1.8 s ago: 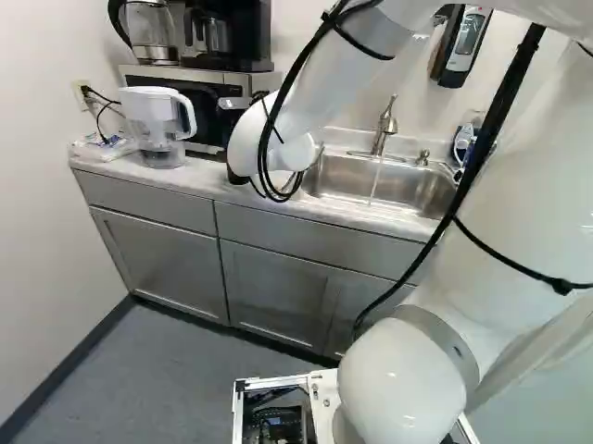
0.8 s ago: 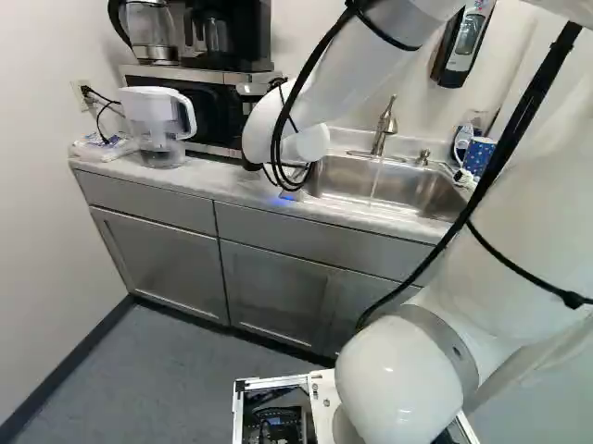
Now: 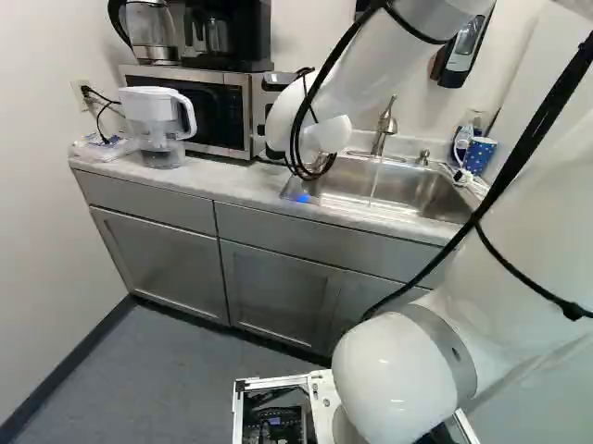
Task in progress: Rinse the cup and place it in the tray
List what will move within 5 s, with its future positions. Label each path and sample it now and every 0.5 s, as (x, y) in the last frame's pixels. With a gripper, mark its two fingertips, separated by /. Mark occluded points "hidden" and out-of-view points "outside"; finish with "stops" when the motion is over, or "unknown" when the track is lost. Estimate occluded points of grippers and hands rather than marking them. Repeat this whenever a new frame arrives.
black cup: (275, 134) (290, 132) (304, 132) (319, 132) (332, 138) (346, 143) (351, 154) (359, 165) (372, 167) (382, 168) (384, 168)
robot gripper: (264, 126)/(288, 127) (279, 124)/(303, 125) (293, 124)/(317, 125) (308, 124)/(332, 126) (322, 129)/(345, 131) (335, 134)/(359, 137) (341, 145)/(364, 148) (348, 155)/(372, 158) (361, 158)/(385, 161) (372, 159)/(395, 162) (374, 159)/(397, 162)

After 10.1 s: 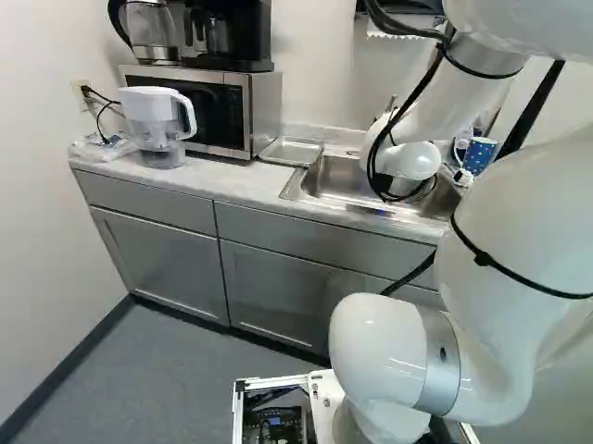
black cup: (384, 168) (383, 168) (382, 167) (368, 166) (357, 163) (353, 157) (353, 150) (353, 142) (352, 136) (352, 130) (352, 126)
robot gripper: (374, 159)/(397, 162) (373, 159)/(396, 161) (372, 158)/(395, 161) (358, 156)/(381, 159) (347, 154)/(370, 157) (343, 147)/(366, 150) (343, 141)/(366, 143) (343, 133)/(366, 136) (342, 127)/(365, 130) (342, 121)/(365, 124) (342, 117)/(365, 120)

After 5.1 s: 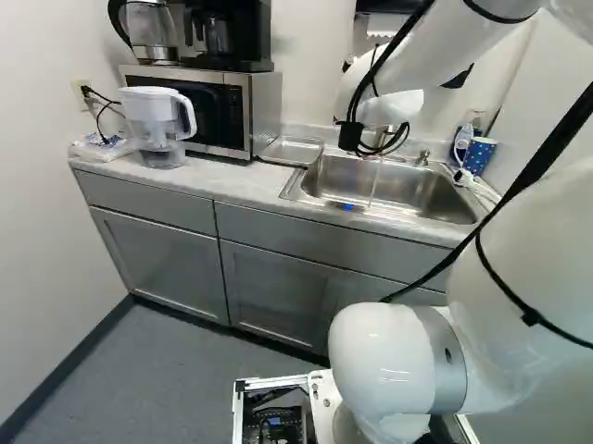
robot gripper: (342, 117)/(365, 119) (346, 114)/(366, 124) (350, 112)/(366, 128) (353, 112)/(363, 132) (356, 115)/(360, 137) (359, 118)/(356, 140) stops

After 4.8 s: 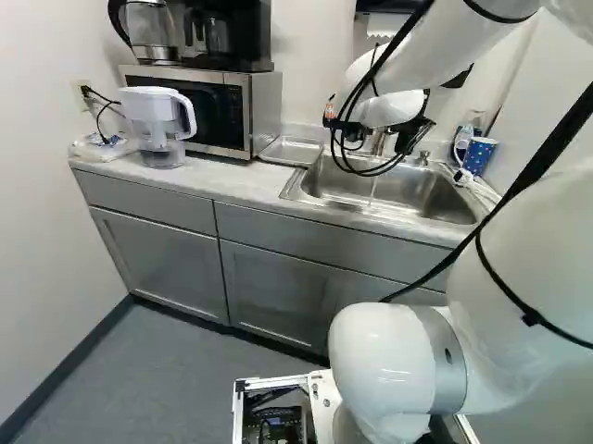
black cup: (348, 128) (349, 129) (350, 128) (351, 127) (352, 126) (352, 126) (352, 126) (352, 126) (341, 123) (326, 120) (318, 123)
robot gripper: (360, 119)/(352, 141) (359, 118)/(355, 141) (358, 116)/(359, 138) (354, 113)/(363, 134) (350, 112)/(365, 129) (347, 114)/(366, 125) (343, 116)/(365, 120) (342, 117)/(365, 119) (331, 114)/(354, 116) (316, 111)/(339, 113) (308, 114)/(330, 116)

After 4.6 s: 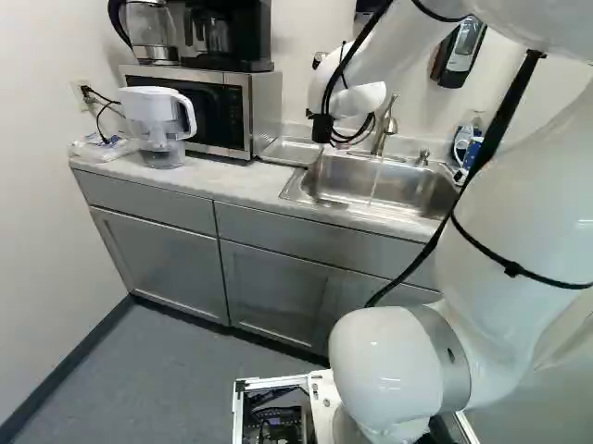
black cup: (323, 119) (317, 124) (310, 128) (305, 132) (304, 134) stops
robot gripper: (313, 110)/(335, 113) (307, 115)/(328, 117) (300, 119)/(322, 121) (294, 124)/(316, 125) (294, 127)/(315, 129) (291, 130)/(316, 132) (285, 128)/(323, 132) (286, 123)/(324, 127) (286, 115)/(325, 118) (292, 106)/(332, 110) (300, 98)/(340, 102)

